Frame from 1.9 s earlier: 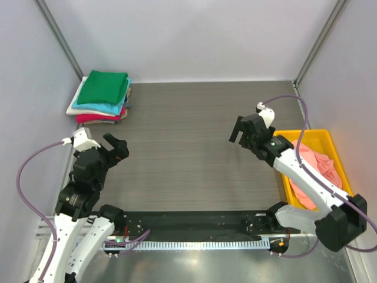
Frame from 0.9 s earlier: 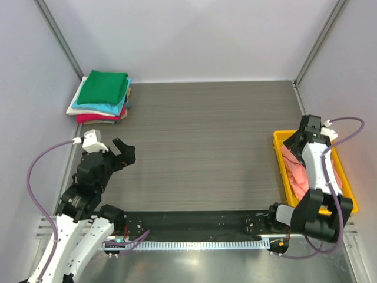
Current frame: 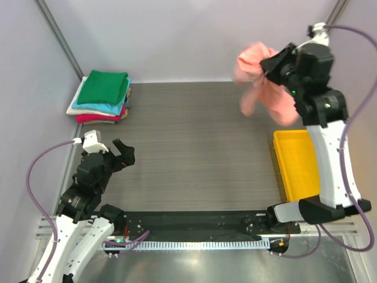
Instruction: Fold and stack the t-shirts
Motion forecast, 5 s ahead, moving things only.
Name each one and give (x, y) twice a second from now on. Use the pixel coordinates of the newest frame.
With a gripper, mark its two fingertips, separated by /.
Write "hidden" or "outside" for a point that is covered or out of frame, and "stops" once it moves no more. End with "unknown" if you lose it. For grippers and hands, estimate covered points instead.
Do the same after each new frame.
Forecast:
salmon pink t-shirt: (269, 83) (206, 128) (199, 139) (199, 139) (199, 139) (202, 133) (199, 138) (197, 139) (197, 139) (197, 139) (193, 132)
robot's left gripper: (113, 154)/(133, 147) (108, 157)/(129, 150) (113, 156)/(134, 150) (114, 156)/(135, 150) (113, 156)/(134, 150) (116, 156)/(136, 150) (132, 144)/(150, 137) (150, 115)/(163, 110) (158, 113)/(167, 110) (165, 115)/(166, 115) (155, 102)/(155, 102)
robot's right gripper: (265, 63)/(265, 64) (251, 130)/(270, 141) (224, 147)/(242, 153) (223, 179)/(237, 181) (224, 177)/(224, 177) (237, 76)/(238, 76) (253, 132)/(253, 133) (249, 151)/(249, 151) (248, 150)/(248, 150) (247, 149)/(247, 149) (248, 132)/(248, 133)

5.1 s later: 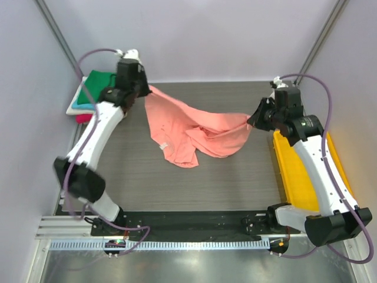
salmon pink t-shirt: (191, 129) (183, 120) (200, 154) (193, 156) (191, 159) (191, 160) (191, 160) (192, 151) stops
robot's left gripper: (147, 87)/(147, 87) (85, 76)/(85, 76) (39, 91)/(40, 91) (129, 60)/(129, 60) (137, 92)/(149, 91) (137, 115)/(149, 112) (146, 122)/(155, 119) (151, 105)/(161, 103) (145, 100)/(158, 98) (140, 180)/(153, 179) (141, 211)/(153, 209)
robot's right gripper: (249, 122)/(249, 122) (286, 97)/(286, 97) (338, 109)/(338, 109) (263, 94)/(263, 94) (243, 103)/(262, 108) (218, 112)/(234, 116) (220, 110)/(234, 116) (226, 100)/(239, 108) (228, 98)/(241, 107) (236, 89)/(251, 98) (237, 125)/(254, 133)

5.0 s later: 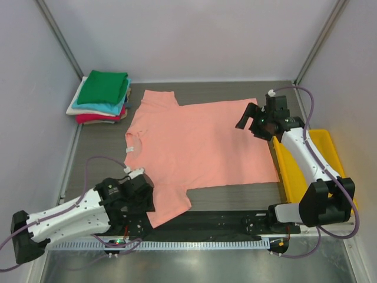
salmon pink t-shirt: (192, 151) (192, 151) (192, 151) (195, 144) (194, 142) (194, 142) (194, 141) (193, 138) (194, 133) stops
robot's left gripper: (142, 211)/(154, 210) (152, 221)/(162, 221) (156, 214)/(156, 214) (142, 177)/(142, 177) (138, 171)/(138, 171) (139, 170)/(139, 170) (138, 165)/(139, 165) (139, 146)/(139, 146) (138, 133)/(138, 133) (140, 128)/(140, 128) (129, 115)/(144, 110)
robot's right gripper: (237, 126)/(254, 134) (239, 129)/(256, 136) (243, 137)/(261, 145) (251, 163)/(268, 175) (264, 173)/(274, 188) (271, 180)/(271, 180) (268, 174)/(268, 174) (266, 148)/(266, 148) (263, 135)/(263, 135) (261, 132)/(261, 132) (258, 109)/(270, 119)

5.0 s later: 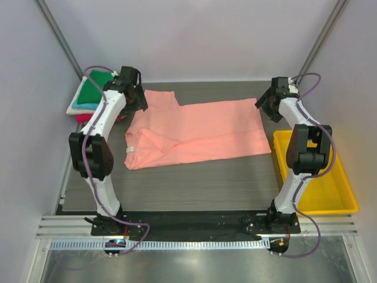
salmon pink t-shirt: (194, 131) (194, 131) (194, 131) (192, 132) (188, 137) (188, 143) stops
robot's left gripper: (129, 115)/(144, 110) (131, 164)/(144, 156) (126, 170)/(138, 160) (128, 159)/(128, 159) (116, 161)/(116, 160) (108, 157)/(121, 143) (137, 105)/(153, 99) (140, 104)/(154, 101) (141, 101)/(153, 97) (150, 100)/(150, 99) (151, 97)/(151, 97)
robot's right gripper: (258, 109)/(270, 119) (250, 145)/(263, 155) (251, 146)/(264, 156) (262, 150)/(263, 151) (261, 158)/(261, 158) (258, 145)/(271, 157) (255, 137)/(269, 146) (252, 138)/(266, 146) (250, 139)/(263, 148) (250, 138)/(264, 147) (252, 122)/(264, 131)

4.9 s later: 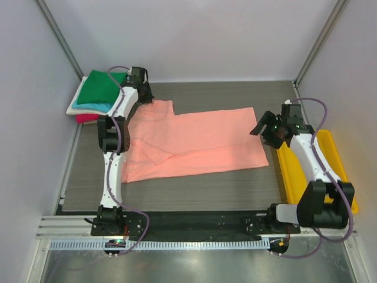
salmon pink t-shirt: (188, 143) (188, 143) (188, 143) (188, 143) (188, 143) (191, 147) (192, 153) stops
robot's left gripper: (152, 102)/(152, 102) (150, 99)/(150, 99) (153, 106)/(153, 106) (152, 106)/(152, 106) (148, 109)/(148, 109) (139, 124)/(139, 124) (135, 142)/(135, 142) (133, 156)/(133, 156) (130, 158)/(140, 154) (138, 156)/(145, 153) (138, 156)/(146, 153)
robot's right gripper: (251, 133)/(264, 142) (253, 105)/(264, 112) (248, 106)/(259, 111) (247, 109)/(249, 109) (249, 113)/(249, 113) (253, 115)/(254, 116) (256, 122)/(256, 122) (255, 132)/(260, 134) (250, 120)/(264, 127) (228, 132)/(238, 135) (242, 147)/(254, 151)

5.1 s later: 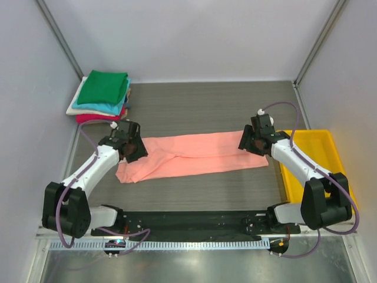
salmon pink t-shirt: (192, 155) (189, 154) (188, 158) (194, 167) (194, 167) (194, 167) (197, 150) (198, 140) stops
robot's left gripper: (138, 158)/(146, 155) (141, 161)/(148, 158) (155, 135)/(160, 132) (183, 113)/(193, 112) (140, 122)/(153, 120) (120, 151)/(133, 148) (123, 156)/(137, 153) (124, 156)/(137, 153) (133, 159)/(144, 156) (151, 181)/(161, 179) (161, 191)/(171, 189)
robot's right gripper: (240, 147)/(252, 151) (231, 154)/(242, 157) (195, 186)/(205, 187) (176, 200)/(187, 195) (184, 130)/(194, 129) (177, 125)/(186, 125) (187, 98)/(196, 102) (187, 91)/(197, 96) (207, 96)/(220, 99) (224, 166)/(238, 171) (217, 191)/(227, 193)

